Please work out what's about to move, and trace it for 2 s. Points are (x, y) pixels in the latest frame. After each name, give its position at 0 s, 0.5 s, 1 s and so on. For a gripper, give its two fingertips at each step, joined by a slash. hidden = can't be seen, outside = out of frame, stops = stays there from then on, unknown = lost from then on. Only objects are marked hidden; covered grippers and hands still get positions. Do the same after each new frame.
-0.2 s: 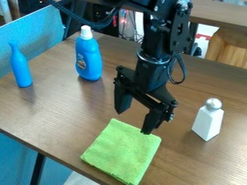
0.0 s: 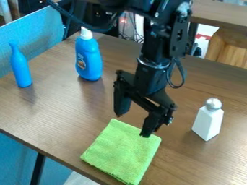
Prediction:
green folded cloth: (122, 151) (122, 151) (122, 151) (113, 149) (87, 141)
black robot gripper: (119, 115)/(144, 136) (116, 135)/(138, 154) (113, 149)/(135, 167) (105, 151)/(125, 167) (80, 141)/(101, 156)

